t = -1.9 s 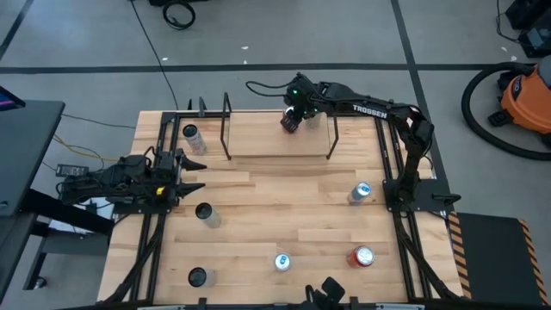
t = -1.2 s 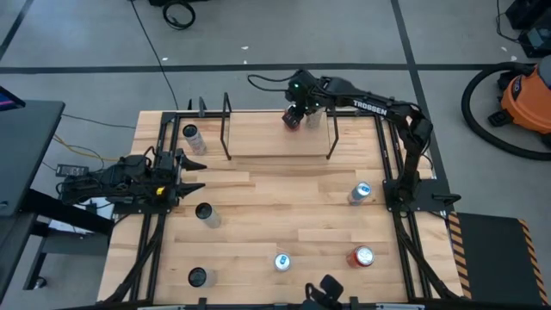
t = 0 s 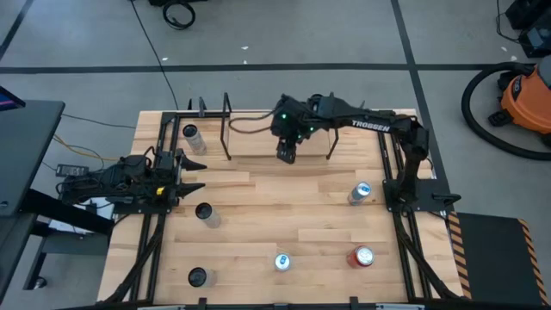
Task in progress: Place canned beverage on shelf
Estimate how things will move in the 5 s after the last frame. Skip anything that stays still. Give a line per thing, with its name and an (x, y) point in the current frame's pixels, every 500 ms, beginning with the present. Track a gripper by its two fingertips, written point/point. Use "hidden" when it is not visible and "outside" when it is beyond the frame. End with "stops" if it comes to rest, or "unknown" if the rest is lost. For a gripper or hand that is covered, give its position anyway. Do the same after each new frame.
robot's right gripper: (277, 151)/(280, 141) (275, 191)/(279, 176) (278, 224)/(274, 206) (279, 248)/(272, 230) (284, 263)/(275, 245) (289, 271)/(275, 256) stops

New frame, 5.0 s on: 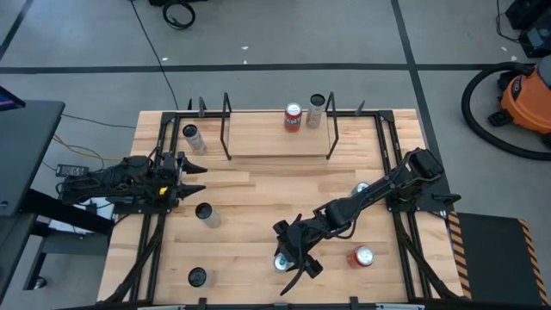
slim blue can: (282, 262) (280, 260) (276, 249) (269, 223) (266, 188) (264, 152) (265, 131) (269, 122) stops
robot's right gripper: (287, 271)/(276, 257) (285, 271)/(276, 257) (278, 260)/(271, 246) (267, 227)/(264, 213) (259, 196)/(257, 182) (257, 153)/(257, 139) (265, 120)/(268, 108) (266, 116)/(269, 105) (266, 120)/(269, 109) (266, 120)/(270, 108) (266, 116)/(270, 105)

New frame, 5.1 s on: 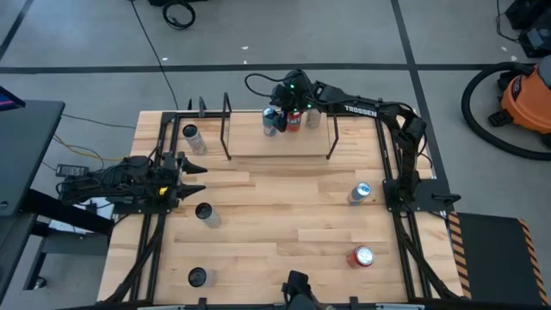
robot's left gripper: (207, 171)/(205, 187) (207, 171)/(205, 187) (206, 165)/(206, 181) (202, 153)/(203, 168) (202, 154)/(202, 168) (196, 138)/(204, 152) (185, 129)/(199, 139) stops
robot's right gripper: (265, 116)/(270, 104) (262, 115)/(266, 103) (260, 129)/(263, 116) (259, 136)/(260, 121) (267, 144)/(269, 129) (272, 146)/(273, 130) (274, 147)/(275, 131) stops

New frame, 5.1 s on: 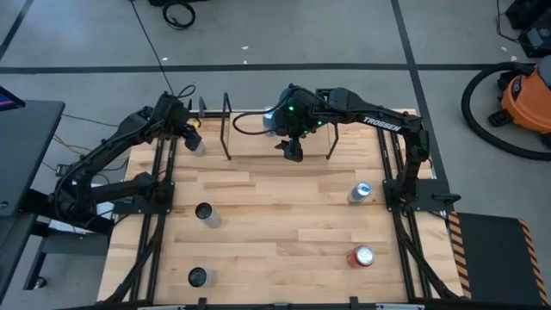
silver can with black lid: (194, 141) (193, 140) (194, 141) (194, 142) (195, 141) (195, 130) (201, 106) (219, 99) (238, 109) (242, 115) (241, 117)
robot's left gripper: (186, 126)/(198, 135) (182, 124)/(195, 133) (183, 127)/(196, 136) (187, 132)/(199, 140) (187, 134)/(196, 142) (187, 120)/(197, 129) (184, 94)/(196, 103) (206, 89)/(216, 99) (230, 98)/(239, 108) (234, 108)/(243, 117) (234, 110)/(243, 119)

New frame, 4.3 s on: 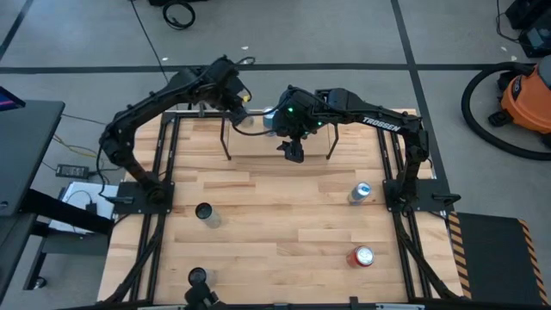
robot's left gripper: (233, 103)/(242, 112) (235, 110)/(243, 120) (234, 109)/(242, 118) (234, 108)/(243, 119) (234, 108)/(243, 119) (234, 105)/(243, 117) (229, 98)/(238, 111) (214, 112)/(222, 125) (194, 125)/(203, 139) (194, 133)/(201, 148) (197, 136)/(203, 152)
robot's right gripper: (278, 150)/(279, 134) (279, 150)/(280, 135) (279, 150)/(280, 135) (279, 150)/(280, 135) (279, 150)/(280, 135) (279, 150)/(280, 135) (287, 153)/(289, 138) (303, 157)/(305, 142) (310, 154)/(314, 138) (331, 162)/(339, 148) (350, 176)/(360, 166)

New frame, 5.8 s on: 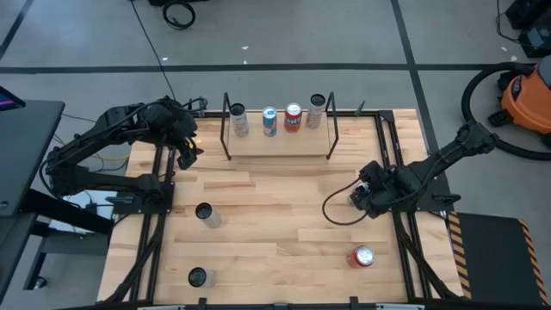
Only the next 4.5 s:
slim blue can: (359, 193) (359, 193) (359, 193) (359, 193) (359, 193) (357, 195) (351, 194) (334, 175) (318, 157) (301, 139)
robot's right gripper: (357, 190)/(369, 181) (357, 191)/(369, 183) (357, 193)/(369, 184) (354, 195)/(369, 185) (356, 191)/(370, 181) (354, 194)/(369, 183) (353, 193)/(368, 184) (353, 191)/(365, 183) (326, 167)/(336, 158) (304, 136)/(314, 127)

